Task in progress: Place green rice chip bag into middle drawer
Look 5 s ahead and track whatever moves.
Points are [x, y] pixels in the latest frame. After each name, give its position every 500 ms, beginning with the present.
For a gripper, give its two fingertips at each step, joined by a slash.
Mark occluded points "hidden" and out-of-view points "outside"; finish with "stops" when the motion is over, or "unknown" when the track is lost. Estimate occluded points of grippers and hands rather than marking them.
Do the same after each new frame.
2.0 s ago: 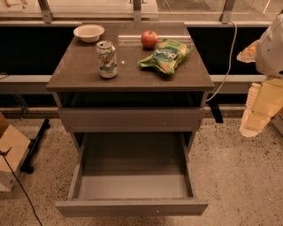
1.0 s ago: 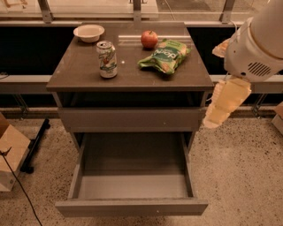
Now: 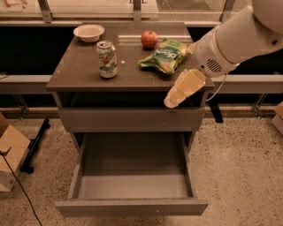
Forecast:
green rice chip bag: [165, 56] [165, 56] [165, 56] [165, 56] [165, 56] [165, 56] [165, 56] [165, 56] [163, 55] [160, 54] [157, 53]
red apple: [149, 39] [149, 39] [149, 39] [149, 39] [149, 39] [149, 39] [149, 39] [149, 39] [148, 39] [145, 38] [143, 38]
robot gripper: [168, 104]/[187, 49] [162, 98]/[181, 48] [159, 91]/[177, 46] [155, 87]/[174, 45] [149, 79]/[170, 43] [144, 76]/[167, 43] [142, 72]/[165, 42] [146, 71]/[167, 43] [149, 69]/[165, 46] [151, 66]/[162, 49] [153, 64]/[158, 52]

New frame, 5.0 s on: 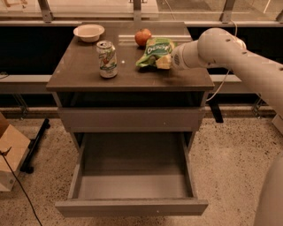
green rice chip bag: [157, 53] [155, 53] [157, 53] [164, 64] [168, 78] [181, 106] [182, 141] [173, 156] [168, 162] [165, 163] [160, 168]
robot gripper: [153, 64]/[158, 52] [153, 60]/[157, 52] [157, 59]/[160, 53] [166, 72]/[168, 65] [173, 89]/[176, 81] [188, 118]/[190, 108] [189, 150]/[191, 142] [178, 160]/[180, 154] [169, 164]/[171, 158] [166, 165]/[168, 160] [161, 170]/[163, 165]

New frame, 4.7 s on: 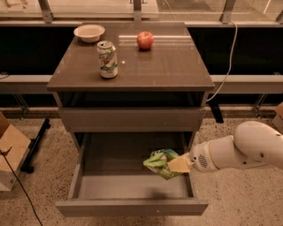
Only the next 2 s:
green rice chip bag: [164, 164] [158, 170] [152, 177] [148, 179] [147, 181]
robot gripper: [165, 166]/[167, 160] [159, 172]/[161, 167] [153, 178]/[154, 173] [148, 180]/[150, 175] [147, 182]/[149, 177]

